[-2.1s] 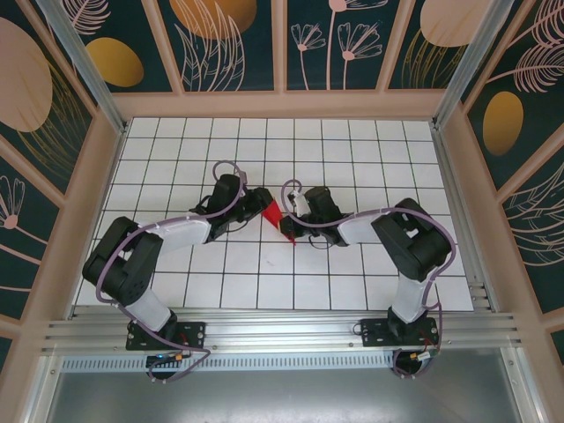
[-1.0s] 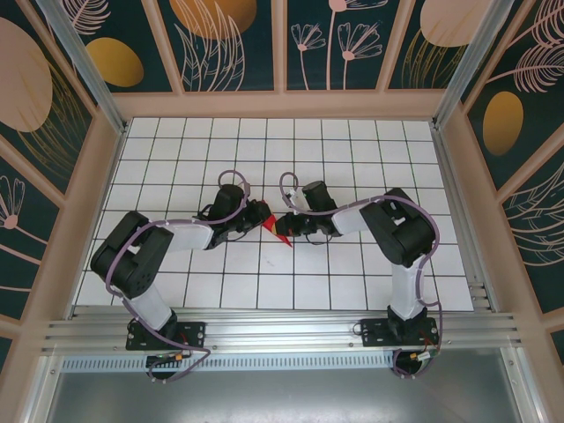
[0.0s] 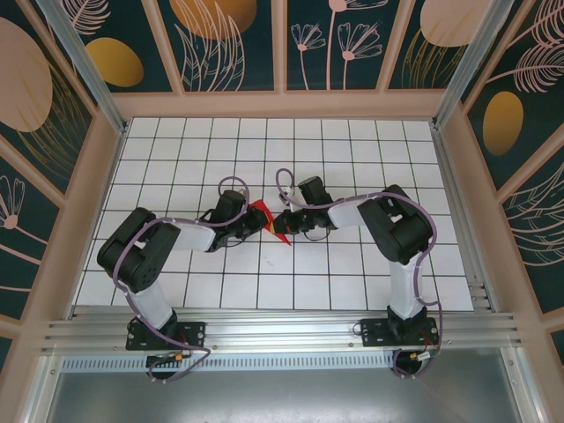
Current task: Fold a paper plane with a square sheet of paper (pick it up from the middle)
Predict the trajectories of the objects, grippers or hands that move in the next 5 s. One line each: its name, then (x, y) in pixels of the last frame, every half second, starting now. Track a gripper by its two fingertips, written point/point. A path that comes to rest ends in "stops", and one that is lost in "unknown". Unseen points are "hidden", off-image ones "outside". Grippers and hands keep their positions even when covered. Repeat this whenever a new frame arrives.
robot's right gripper: (272, 230)/(272, 230) (272, 229)/(272, 229) (271, 229)/(273, 229) (272, 229)/(275, 229) (279, 230)/(279, 230) (279, 233)/(279, 233) (278, 234)/(278, 234) (277, 234)/(277, 234) (278, 234)/(280, 234) (284, 233)/(284, 234) (284, 227)/(286, 227)

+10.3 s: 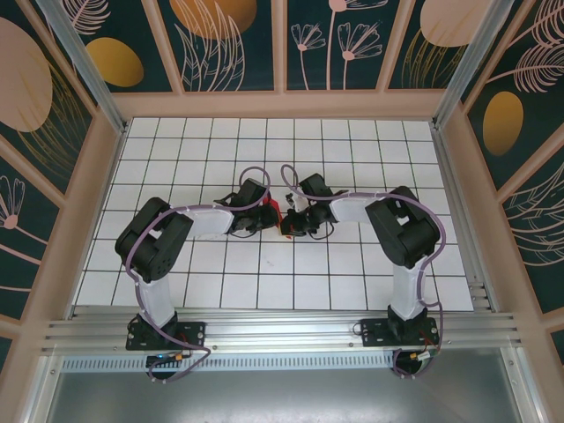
robot's left gripper: (270, 220)/(274, 219) (270, 220)/(274, 219) (271, 220)/(275, 219) (271, 219)/(276, 217) (272, 209)/(278, 206) (267, 211)/(273, 209) (263, 212)/(270, 209) (263, 212)/(267, 210) (263, 212)/(267, 210) (272, 204)/(277, 202) (265, 210)/(271, 208)
robot's right gripper: (282, 233)/(282, 233) (285, 232)/(285, 232) (286, 229)/(286, 229) (284, 229)/(284, 229) (286, 231)/(286, 231) (286, 231)/(286, 231) (286, 231)/(286, 231) (281, 222)/(281, 222) (278, 225)/(278, 225) stops

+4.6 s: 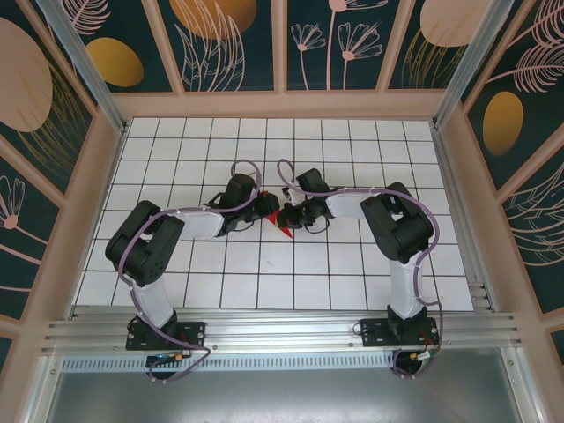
robot's left gripper: (272, 205)/(277, 203) (264, 209)/(270, 207) (254, 205)/(260, 202) (252, 189)/(258, 186) (261, 194)/(267, 192) (255, 198)/(262, 196) (253, 199)/(261, 196) (239, 195)/(247, 191) (232, 190)/(244, 183) (252, 202)/(267, 195) (264, 201)/(282, 197)
robot's right gripper: (278, 226)/(278, 226) (278, 226)/(278, 226) (278, 226)/(278, 226) (278, 226)/(278, 226) (278, 226)/(278, 226) (278, 227)/(278, 227) (278, 227)/(278, 227) (278, 227)/(278, 227) (277, 213)/(287, 213) (305, 198)/(323, 199) (317, 200)/(337, 202)

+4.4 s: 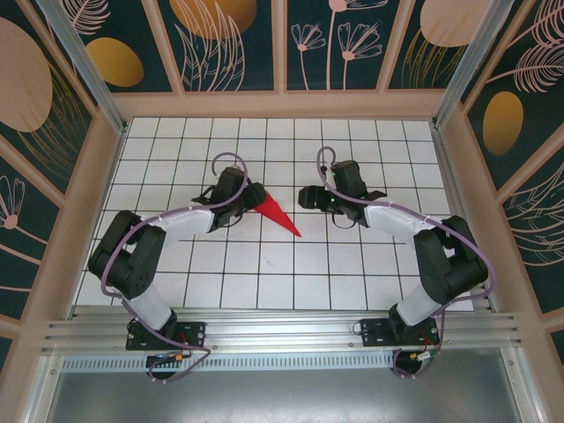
red paper plane: (273, 211) (271, 214) (269, 218) (272, 215) (288, 198) (299, 207) (296, 213) (295, 215) (290, 218) stops
robot's left gripper: (246, 199)/(261, 192) (263, 201)/(281, 196) (259, 212)/(270, 210) (260, 213)/(260, 213) (278, 196)/(278, 196) (289, 206)/(289, 206) (287, 212)/(288, 212) (286, 214)/(286, 214) (279, 218)/(281, 216) (277, 218)/(278, 217) (257, 215)/(265, 209)
robot's right gripper: (301, 197)/(318, 199) (316, 200)/(336, 202) (318, 201)/(339, 203) (319, 201)/(339, 203) (319, 196)/(337, 199) (305, 213)/(315, 215) (294, 225)/(304, 227) (290, 226)/(301, 228) (296, 224)/(299, 224) (286, 226)/(293, 226) (298, 223)/(298, 223)

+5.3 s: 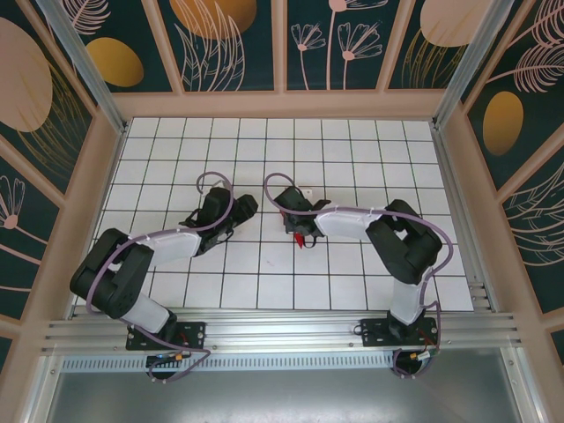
red paper plane: (292, 217) (289, 214) (286, 210) (286, 197) (286, 184) (285, 175) stops
robot's left gripper: (239, 211)/(253, 202) (233, 215)/(249, 206) (218, 218)/(242, 204) (206, 215)/(231, 201) (207, 218)/(232, 204) (206, 214)/(231, 200) (182, 192)/(211, 178) (141, 198)/(171, 182) (142, 199)/(174, 189) (146, 193)/(177, 186) (147, 195)/(178, 188)
robot's right gripper: (296, 221)/(301, 221) (294, 222)/(300, 222) (291, 209)/(291, 209) (296, 180)/(296, 180) (292, 181)/(295, 181) (285, 178)/(295, 178) (306, 132)/(336, 136) (400, 175)/(429, 191) (399, 192)/(429, 205) (386, 188)/(416, 195) (382, 188)/(412, 193)

